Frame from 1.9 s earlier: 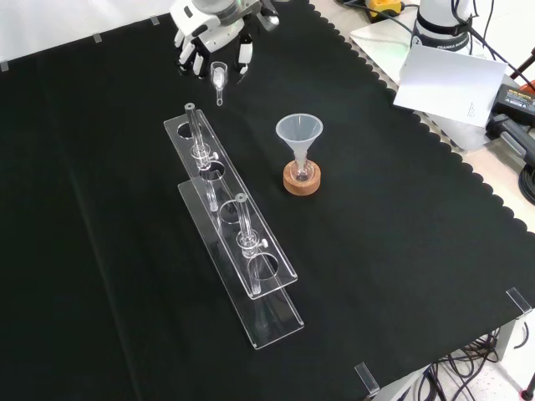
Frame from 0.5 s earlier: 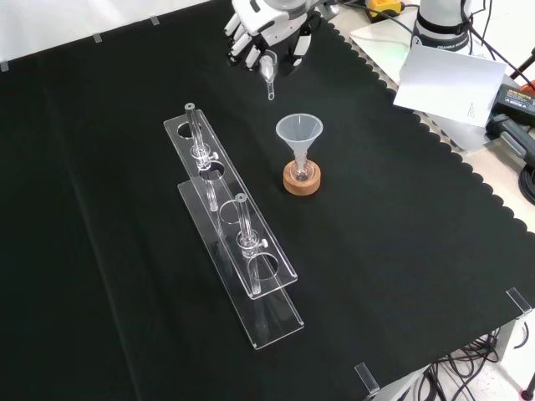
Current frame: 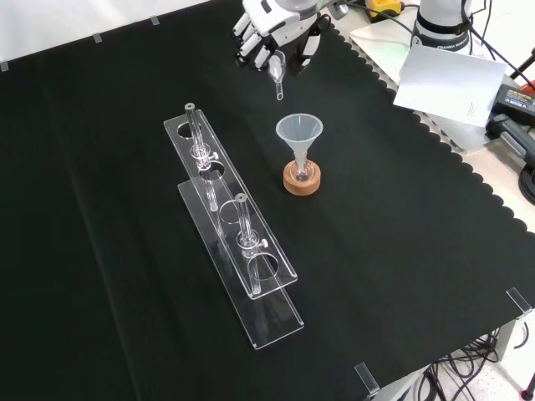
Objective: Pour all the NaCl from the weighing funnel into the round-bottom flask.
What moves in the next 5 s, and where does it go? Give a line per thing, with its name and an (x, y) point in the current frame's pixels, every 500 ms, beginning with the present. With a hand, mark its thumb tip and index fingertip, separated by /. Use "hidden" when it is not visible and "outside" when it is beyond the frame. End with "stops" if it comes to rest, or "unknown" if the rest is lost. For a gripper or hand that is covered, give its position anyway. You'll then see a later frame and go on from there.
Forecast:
clear glass weighing funnel: (278, 73) (287, 78) (293, 84) (293, 89) (291, 91) stops
white five-fingered robot hand: (298, 69)/(241, 61) (307, 74)/(251, 67) (313, 78)/(259, 74) (311, 83)/(258, 80) (309, 84)/(256, 82) (307, 85)/(255, 84) (307, 86)/(255, 85) (307, 86)/(255, 85) (306, 86)/(256, 81) stops

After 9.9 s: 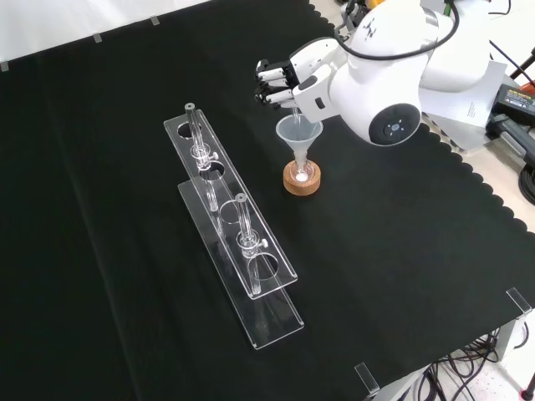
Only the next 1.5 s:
clear glass weighing funnel: (292, 94) (288, 91) (283, 88) (279, 84)
white five-fingered robot hand: (303, 82)/(259, 75) (301, 80)/(254, 74) (298, 79)/(249, 73) (296, 78)/(243, 72)

